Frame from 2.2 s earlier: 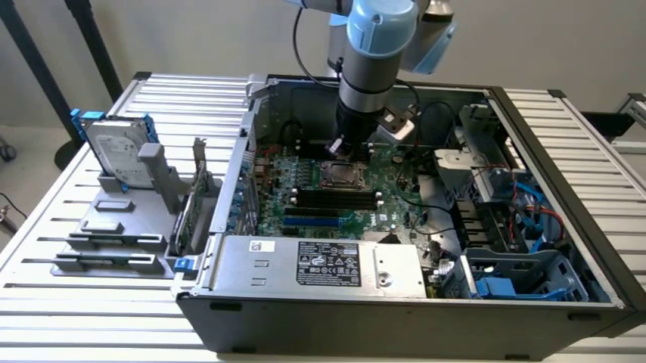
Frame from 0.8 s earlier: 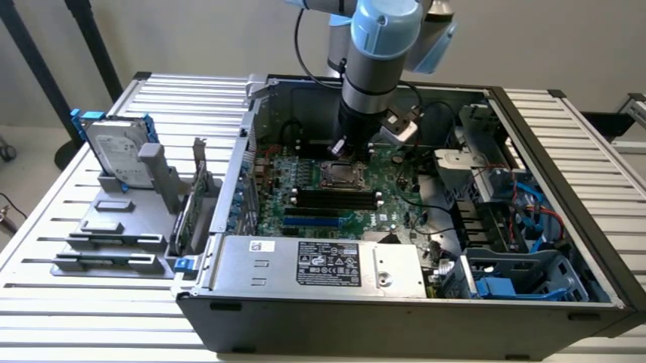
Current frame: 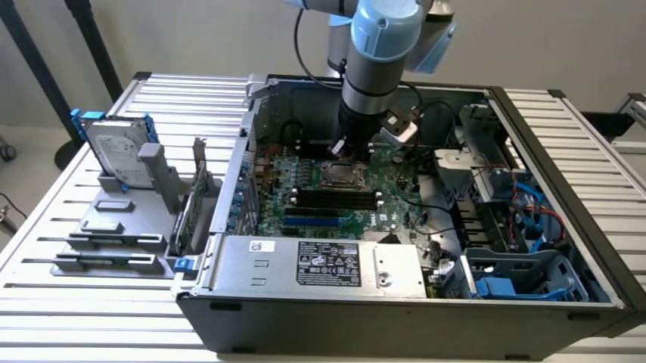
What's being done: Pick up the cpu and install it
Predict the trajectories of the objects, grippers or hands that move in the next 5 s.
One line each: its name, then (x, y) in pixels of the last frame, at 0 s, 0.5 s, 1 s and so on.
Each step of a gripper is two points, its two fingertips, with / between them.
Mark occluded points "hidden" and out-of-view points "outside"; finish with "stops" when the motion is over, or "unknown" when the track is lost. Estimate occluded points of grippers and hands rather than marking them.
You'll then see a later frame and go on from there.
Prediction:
gripper: (350, 159)/(350, 159) (350, 157)/(351, 157) (351, 155)/(351, 155) (349, 158)/(349, 157) (345, 161)/(345, 160) (340, 163)/(340, 163) (337, 164)/(337, 164) (334, 165)/(334, 165) (330, 166)/(330, 166) (329, 170)/(329, 169) (326, 173)/(326, 173)

